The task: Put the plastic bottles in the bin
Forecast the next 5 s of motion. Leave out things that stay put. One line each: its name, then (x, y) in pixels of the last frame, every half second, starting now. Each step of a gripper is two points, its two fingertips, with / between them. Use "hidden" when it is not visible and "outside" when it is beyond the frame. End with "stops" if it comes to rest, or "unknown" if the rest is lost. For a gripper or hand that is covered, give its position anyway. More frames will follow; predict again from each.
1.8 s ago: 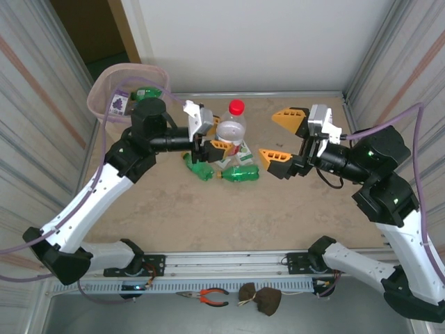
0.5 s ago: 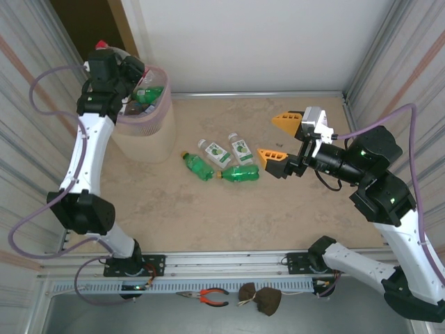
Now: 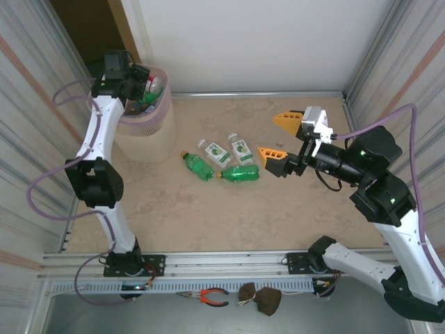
robot's left gripper: (142, 88)/(146, 74) (141, 95)/(146, 73) (135, 77)/(139, 58) (148, 54)/(149, 49) (152, 66)/(154, 62) (142, 87)/(143, 84) (146, 82)/(148, 78) (154, 75)/(159, 71) (169, 91)/(177, 90) (175, 135)/(182, 133) (157, 143)/(166, 141)
robot's right gripper: (261, 147)/(275, 120) (261, 147)/(276, 120) (261, 147)/(276, 120) (259, 146)/(274, 119) (256, 145)/(271, 119) (255, 144)/(269, 118) (255, 144)/(270, 118) (251, 144)/(266, 119) (245, 149)/(258, 129) (232, 164)/(241, 146) (202, 170)/(214, 159)

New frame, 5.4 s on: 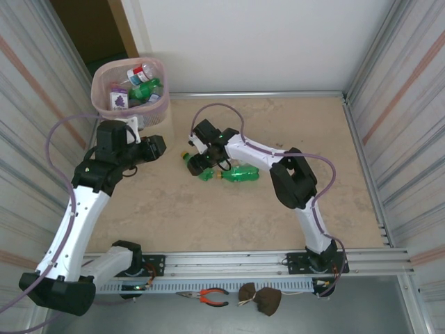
green bottle with orange cap: (198, 166) (198, 166) (198, 164) (204, 145) (216, 117) (223, 112) (221, 118) (215, 118) (189, 98) (152, 74) (135, 72)
robot's left gripper: (156, 144)/(164, 142) (156, 146)/(165, 143) (157, 146)/(165, 143) (161, 134)/(172, 131) (186, 116)/(197, 125) (204, 109)/(214, 129) (221, 111)/(225, 132) (221, 113)/(224, 131) (190, 89)/(200, 106) (135, 69)/(151, 73) (127, 69)/(141, 69)
robot's right gripper: (194, 170)/(208, 161) (198, 177)/(211, 169) (198, 176)/(209, 169) (205, 161)/(217, 155) (212, 137)/(225, 130) (217, 134)/(226, 122) (213, 144)/(219, 129) (213, 146)/(220, 128) (221, 147)/(231, 123) (223, 147)/(236, 124) (222, 147)/(236, 123)

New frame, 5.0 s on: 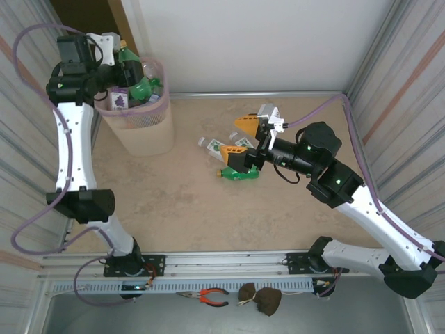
green bottle with orange cap: (135, 72) (143, 83) (149, 90) (151, 93) (145, 96) stops
robot's left gripper: (127, 69)/(141, 69) (140, 85)/(152, 83) (149, 100)/(159, 98) (146, 95)/(163, 94) (146, 84)/(156, 84) (151, 98)/(158, 97) (146, 90)/(155, 90) (145, 100)/(155, 100) (154, 110)/(164, 111) (155, 115)/(166, 116) (157, 114)/(167, 115)
robot's right gripper: (222, 147)/(236, 123) (222, 148)/(235, 125) (221, 149)/(234, 126) (221, 149)/(234, 126) (222, 148)/(235, 126) (223, 146)/(238, 125) (241, 131)/(259, 120) (248, 141)/(263, 132) (246, 154)/(260, 145) (243, 158)/(257, 149) (245, 158)/(256, 150)

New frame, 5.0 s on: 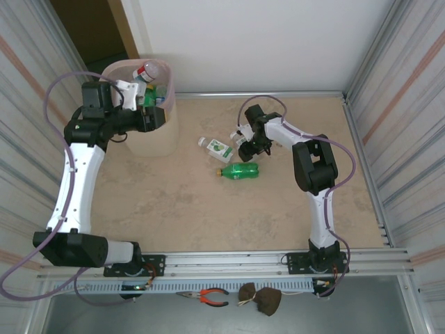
clear bottle with white cap: (244, 146) (248, 127) (250, 106) (242, 101) (241, 98) (238, 97) (209, 86) (145, 71) (133, 72) (143, 81) (146, 85)
robot's left gripper: (157, 114)/(167, 115) (167, 108)/(178, 110) (197, 101)/(210, 108) (222, 96)/(237, 104) (231, 97)/(241, 102) (233, 98)/(240, 102) (203, 86)/(211, 88) (137, 72)/(143, 69) (127, 76)/(130, 70) (137, 86)/(139, 79) (133, 92)/(136, 78)
robot's right gripper: (245, 158)/(256, 150) (248, 144)/(261, 136) (247, 124)/(261, 116) (236, 121)/(250, 110) (235, 119)/(249, 107) (235, 119)/(249, 107) (238, 118)/(257, 102) (240, 119)/(260, 103) (241, 119)/(261, 103) (243, 119)/(264, 103) (244, 120)/(265, 103)

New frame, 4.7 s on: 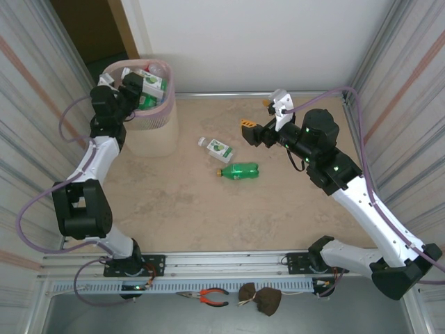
clear bottle with white cap: (146, 82) (146, 87) (147, 91) stops
robot's left gripper: (139, 87)/(141, 76) (124, 91)/(127, 76) (136, 74)/(139, 67) (152, 78)/(154, 73) (152, 73)/(154, 68) (145, 67)/(147, 61) (146, 71)/(149, 66) (152, 87)/(156, 83) (144, 93)/(149, 90) (144, 94)/(148, 91) (141, 90)/(147, 88)
robot's right gripper: (243, 119)/(264, 103) (244, 120)/(265, 103) (244, 120)/(265, 104) (246, 121)/(267, 104) (250, 122)/(270, 106) (251, 132)/(269, 117) (248, 154)/(260, 136) (249, 177)/(253, 157) (247, 183)/(249, 165) (247, 184)/(248, 169) (248, 184)/(250, 172)

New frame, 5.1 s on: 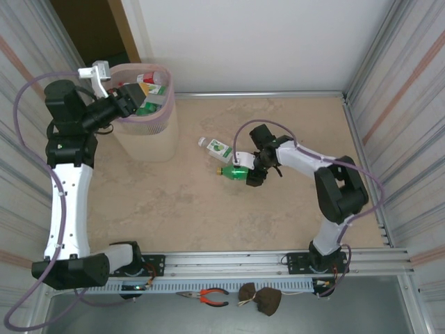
green bottle with orange cap: (239, 173) (227, 161) (223, 163) (220, 165) (219, 166) (217, 165) (199, 133) (152, 79) (122, 50) (116, 53) (114, 60)
robot's left gripper: (141, 89)/(147, 87) (176, 102)/(183, 105) (209, 147)/(216, 156) (218, 153)/(224, 164) (225, 157)/(229, 169) (225, 159)/(228, 169) (202, 127)/(209, 138) (147, 63)/(162, 71) (117, 46)/(134, 48) (111, 51)/(127, 50) (107, 57)/(122, 56)
robot's right gripper: (248, 181)/(249, 168) (239, 162)/(237, 146) (232, 152)/(226, 142) (229, 152)/(222, 143) (228, 152)/(221, 144) (229, 155)/(220, 144) (239, 162)/(233, 141) (241, 164)/(242, 139) (243, 165)/(245, 139) (249, 163)/(252, 137) (250, 164)/(254, 137)

